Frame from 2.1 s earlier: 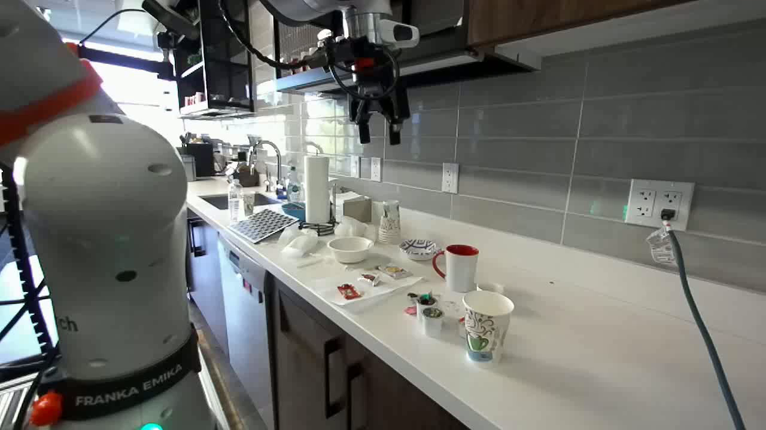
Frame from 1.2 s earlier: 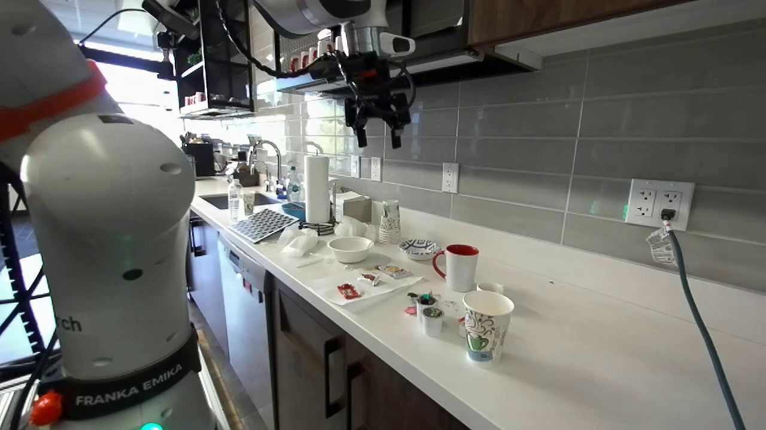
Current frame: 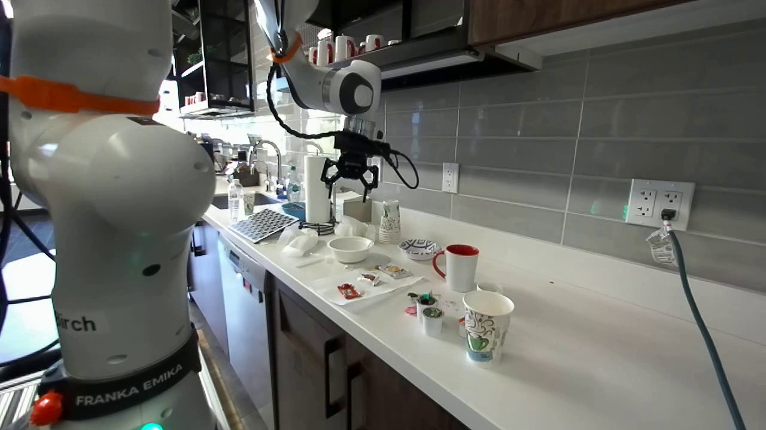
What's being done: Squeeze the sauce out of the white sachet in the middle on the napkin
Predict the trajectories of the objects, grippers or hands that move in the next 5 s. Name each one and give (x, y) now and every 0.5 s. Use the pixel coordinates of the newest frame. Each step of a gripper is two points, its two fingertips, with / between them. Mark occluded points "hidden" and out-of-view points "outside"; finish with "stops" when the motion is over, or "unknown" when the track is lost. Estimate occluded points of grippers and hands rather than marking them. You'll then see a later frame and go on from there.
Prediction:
gripper: (363, 202)/(332, 199) (354, 210)/(324, 207) (358, 214)/(328, 212) (355, 228)/(325, 230) (353, 236)/(322, 238) (355, 235)/(325, 238) (362, 242)/(333, 246) (360, 256)/(349, 257) (359, 263)/(358, 263) (364, 269)/(363, 269) (365, 273)/(365, 273)

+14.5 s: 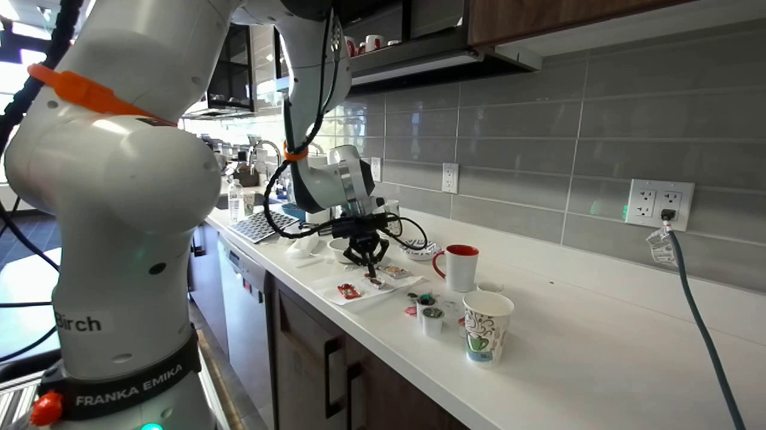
gripper: (374, 275)/(374, 275) (372, 278)/(372, 278) (372, 278)/(371, 278) (372, 281)/(371, 281) (373, 279)/(373, 279) (374, 279)/(374, 279) (378, 272)/(377, 272) (385, 258)/(368, 261) (386, 244)/(357, 248) (378, 233)/(350, 235) (369, 226)/(343, 227)

